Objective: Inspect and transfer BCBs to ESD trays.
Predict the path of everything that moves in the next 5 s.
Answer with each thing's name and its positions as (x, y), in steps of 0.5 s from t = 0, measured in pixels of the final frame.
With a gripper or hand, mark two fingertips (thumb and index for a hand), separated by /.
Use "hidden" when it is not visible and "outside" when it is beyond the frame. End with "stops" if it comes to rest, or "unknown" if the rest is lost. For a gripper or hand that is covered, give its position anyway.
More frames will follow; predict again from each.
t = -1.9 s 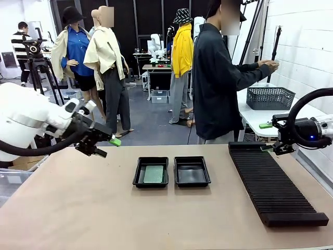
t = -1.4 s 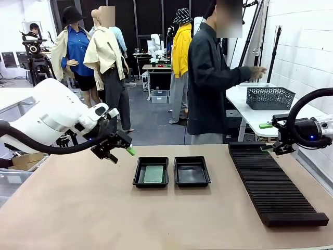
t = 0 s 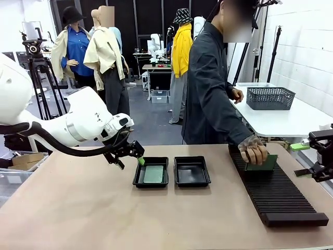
hand on the right: (262, 156)/(265, 159) (264, 151)/(271, 152) (258, 124)/(263, 126) (218, 122)/(218, 126) (202, 131)/(201, 135) (228, 121)/(227, 126) (259, 99)/(259, 104) (272, 95)/(273, 99) (275, 94)/(277, 97) (277, 70)/(280, 72) (277, 69)/(280, 72)
hand on the left: (240, 95)/(236, 103) (239, 95)/(235, 102) (238, 93)/(235, 99) (236, 89)/(233, 95) (235, 85)/(232, 92) (236, 83)/(234, 89) outside outside outside (262, 69)/(268, 71) (266, 67)/(273, 69)
robot's left gripper: (142, 164)/(124, 168) (143, 163)/(125, 167) (144, 164)/(126, 168) (144, 164)/(126, 168) (145, 163)/(126, 167) (145, 163)/(126, 167) (145, 163)/(126, 167) (145, 166)/(127, 170) (146, 169)/(128, 172) (147, 168)/(129, 172) (145, 168)/(132, 172)
robot's right gripper: (294, 174)/(291, 149) (289, 171)/(286, 146) (289, 171)/(285, 146) (289, 171)/(285, 146) (282, 163)/(279, 140) (264, 153)/(263, 132) (260, 151)/(261, 130) stops

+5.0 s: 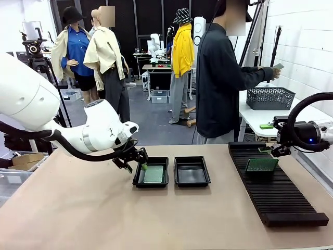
black plastic tray: (151, 172) (151, 172) (149, 172) (150, 172) (147, 172) (132, 173) (118, 172) (98, 175) (80, 176) (68, 176) (60, 175)
green circuit board: (153, 174) (153, 174) (152, 174) (152, 174) (149, 174) (135, 175) (121, 174) (101, 177) (84, 179) (73, 179) (66, 178)
hand on the right: (277, 69)/(280, 72) (278, 69)/(281, 71) (278, 66)/(283, 68) (279, 68)/(284, 70) (279, 69)/(284, 71) (279, 69)/(284, 71) (279, 72)/(285, 76) (281, 68)/(288, 70) (282, 64)/(287, 64) stops
hand on the left: (266, 67)/(273, 69) (267, 66)/(273, 68) (266, 62)/(273, 65) (271, 64)/(274, 66) (271, 64)/(275, 66) (271, 64)/(275, 66) (273, 62)/(272, 67) (268, 63)/(271, 67) outside outside outside
robot's left gripper: (145, 168)/(132, 172) (140, 171)/(135, 172) (138, 172)/(137, 172) (138, 172)/(138, 172) (135, 171)/(135, 171) (121, 172)/(120, 172) (104, 171)/(104, 171) (84, 174)/(84, 175) (69, 172)/(69, 172) (52, 176)/(52, 176) (46, 175)/(45, 175)

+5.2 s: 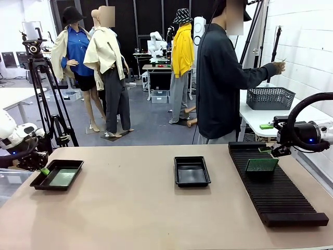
green circuit board: (280, 63) (272, 62) (263, 78) hidden hidden hidden hidden hidden hidden hidden hidden
hand on the right: (281, 63)/(285, 64) (274, 60)/(277, 63) (266, 74)/(269, 78) (255, 88)/(255, 92) (243, 104)/(240, 108) (210, 132)/(207, 136) (202, 131)/(200, 135) (203, 132)/(201, 137) (212, 133)/(210, 137) (221, 133)/(218, 137) (221, 133)/(218, 137)
robot's left gripper: (47, 174)/(46, 174) (54, 167)/(46, 171) (54, 153)/(37, 161) (56, 148)/(38, 156) (55, 148)/(37, 157) (55, 148)/(37, 157) (55, 148)/(37, 157) (57, 142)/(43, 154) (41, 125)/(37, 142) (40, 130)/(40, 148) (40, 132)/(41, 151)

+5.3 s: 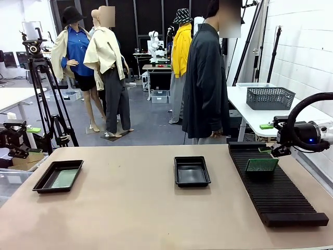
robot's right gripper: (260, 149)/(261, 128) (259, 144)/(260, 124) (267, 142)/(265, 130) (264, 140)/(265, 140) (262, 142)/(265, 149) (263, 146)/(269, 156) (264, 148)/(271, 160) (264, 149)/(271, 161) (264, 149)/(271, 161) (266, 150)/(273, 161) (262, 146)/(269, 159)

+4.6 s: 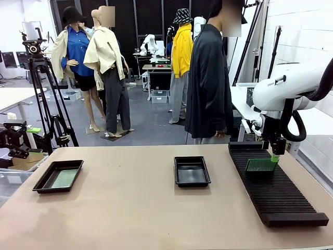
green circuit board: (262, 165) (262, 165) (262, 165) (262, 165) (262, 165) (261, 163) (260, 162) (260, 160) (259, 154) (262, 145) (264, 148)
robot's right gripper: (266, 150)/(274, 161) (261, 147)/(268, 160) (258, 152)/(265, 164) (257, 154)/(264, 166) (256, 153)/(263, 165) (256, 155)/(261, 163) (259, 161)/(260, 162) (260, 162)/(261, 162) (259, 153)/(259, 153) (262, 144)/(263, 144) (264, 147)/(264, 147)

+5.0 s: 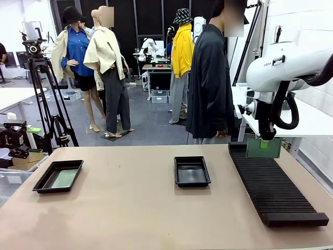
green circuit board: (264, 148) (248, 151) (233, 150) (216, 151) (201, 156) (192, 159) (189, 160) (187, 161) (187, 164) (189, 167) (189, 167)
robot's right gripper: (264, 147)/(264, 147) (246, 149)/(246, 149) (232, 148)/(232, 148) (215, 149)/(215, 149) (201, 154)/(200, 153) (191, 158)/(191, 158) (190, 159)/(189, 159) (189, 158)/(188, 158) (188, 162)/(187, 162) (189, 165)/(189, 164) (189, 165)/(189, 164)

